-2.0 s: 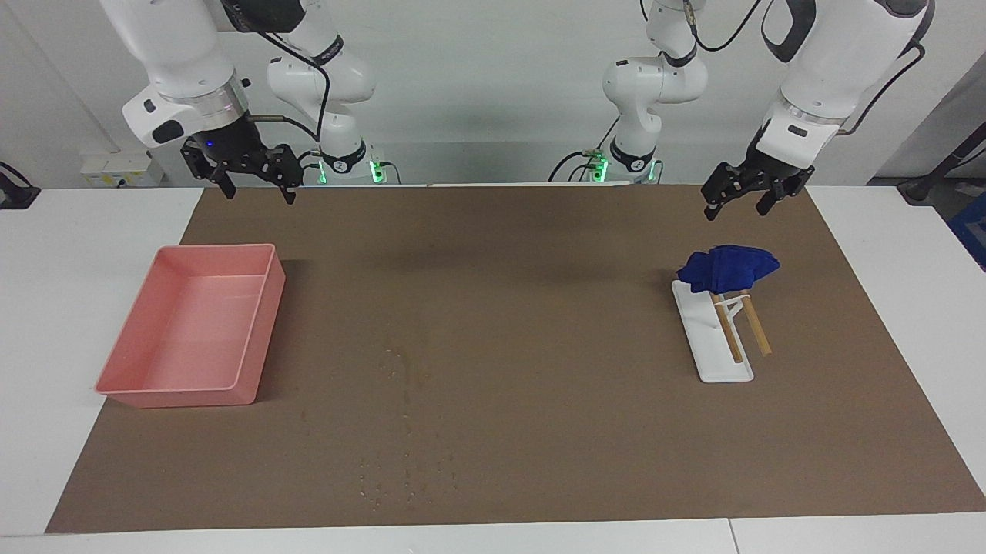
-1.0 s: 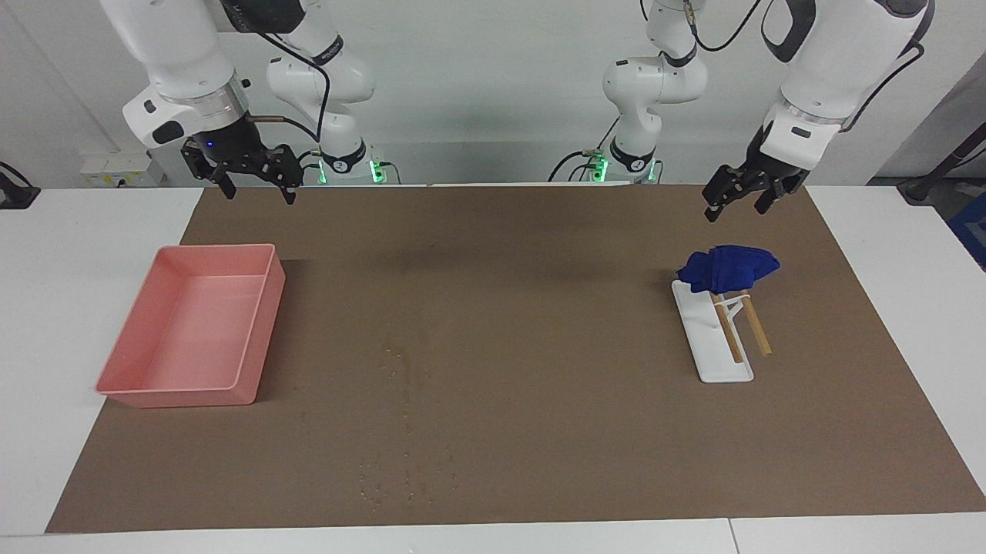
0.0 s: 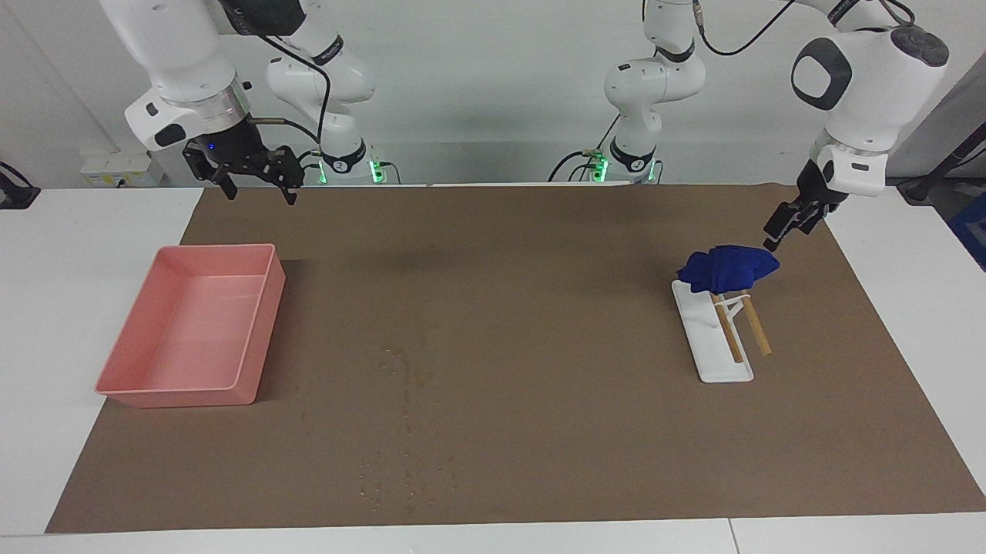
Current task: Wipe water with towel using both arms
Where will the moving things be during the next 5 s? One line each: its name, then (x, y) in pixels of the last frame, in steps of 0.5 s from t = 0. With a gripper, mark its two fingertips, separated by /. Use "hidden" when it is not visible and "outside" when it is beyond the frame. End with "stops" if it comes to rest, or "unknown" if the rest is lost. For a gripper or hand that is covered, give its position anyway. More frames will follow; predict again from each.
blue towel: (727, 268) (727, 268) (726, 268) (724, 267) (724, 257) (678, 255) (582, 257) (490, 231) (472, 225) (469, 229) (455, 246)
robot's left gripper: (772, 247)/(804, 231) (762, 268)/(789, 249) (754, 282)/(775, 262) (759, 274)/(762, 270) (774, 253)/(777, 249) (715, 253)/(716, 249) (624, 248)/(624, 243) (525, 221)/(523, 217) (506, 214)/(504, 210) (505, 214)/(503, 210) (509, 217)/(503, 201)
robot's right gripper: (235, 195)/(291, 200) (235, 195)/(291, 200) (235, 195)/(290, 200) (235, 195)/(290, 200) (234, 194)/(290, 200) (275, 195)/(319, 209) (363, 201)/(387, 225) (439, 201)/(451, 231) (460, 208)/(469, 237) (462, 227)/(464, 234) (456, 231)/(458, 237)

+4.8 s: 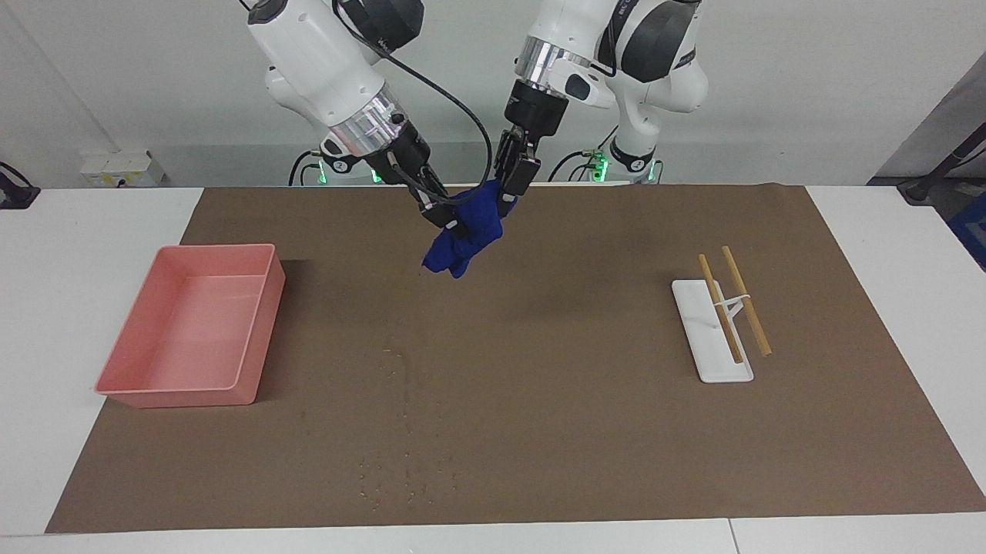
blue towel: (467, 231) (435, 270) (411, 337) (404, 401) (405, 406) (406, 386) (402, 343) (393, 305) (383, 286) (328, 271) (233, 276)
robot's left gripper: (501, 214)/(496, 204) (571, 226)/(576, 198) (699, 227)/(717, 197) (751, 198)/(787, 180) (762, 191)/(802, 178) (756, 200)/(797, 189) (753, 209)/(796, 199) (737, 215)/(779, 204) (737, 217)/(781, 205) (740, 212)/(788, 201) (733, 210)/(783, 200)
robot's right gripper: (460, 229)/(462, 234) (430, 253)/(432, 258) (402, 345)/(404, 350) (398, 410)/(400, 415) (398, 403)/(402, 408) (398, 382)/(402, 387) (392, 341)/(396, 345) (382, 292)/(386, 297) (371, 273)/(375, 277) (288, 254)/(293, 259) (200, 277)/(206, 280)

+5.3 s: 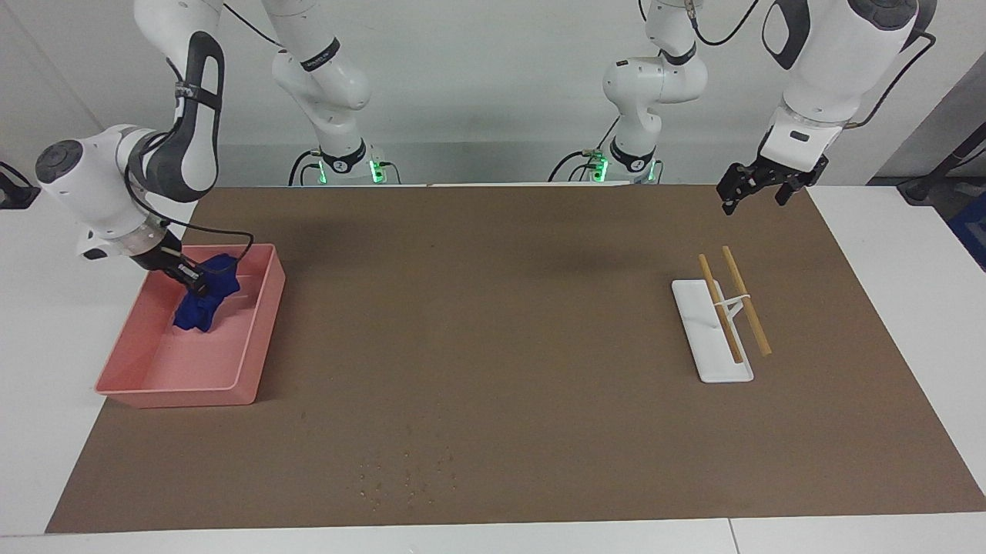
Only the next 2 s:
robot's right gripper: (197, 290)/(203, 293) (190, 284)/(211, 293) (194, 250)/(237, 259) (227, 213)/(281, 219) (224, 194)/(280, 202)

